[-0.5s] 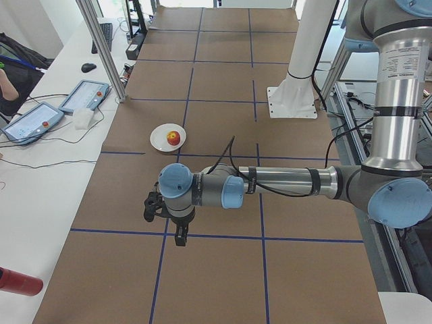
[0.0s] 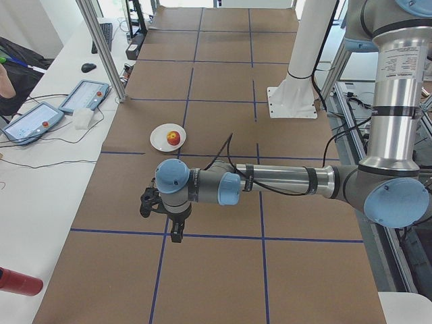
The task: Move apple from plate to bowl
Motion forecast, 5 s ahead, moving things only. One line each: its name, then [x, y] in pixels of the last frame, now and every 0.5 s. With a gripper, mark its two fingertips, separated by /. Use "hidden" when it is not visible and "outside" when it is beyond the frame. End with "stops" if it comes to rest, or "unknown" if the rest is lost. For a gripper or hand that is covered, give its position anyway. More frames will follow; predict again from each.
red and yellow apple: [173, 138] [173, 138] [173, 138] [173, 138] [173, 138] [173, 138] [170, 138] [168, 139] [173, 140] [188, 151] [204, 168]
robot gripper: [176, 242]/[178, 230] [169, 198]/[171, 188] [163, 157]/[165, 149] [163, 150]/[165, 142] [163, 143]/[165, 136] [163, 140]/[165, 133] [163, 142]/[165, 135] [163, 144]/[166, 137] [169, 147]/[173, 139] [185, 159]/[188, 150] [202, 174]/[204, 165]

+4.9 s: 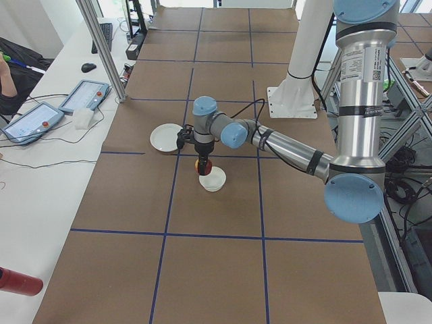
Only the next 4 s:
red and yellow apple: [203, 167] [207, 172] [210, 177] [214, 182] [214, 182] [214, 182] hidden hidden hidden
robot gripper: [202, 174]/[204, 165] [205, 176]/[206, 166] [207, 177]/[209, 168] [210, 178]/[211, 170] [191, 185]/[194, 176] [174, 194]/[178, 184] [177, 215]/[181, 205] [179, 237]/[184, 226] [179, 239]/[184, 228]

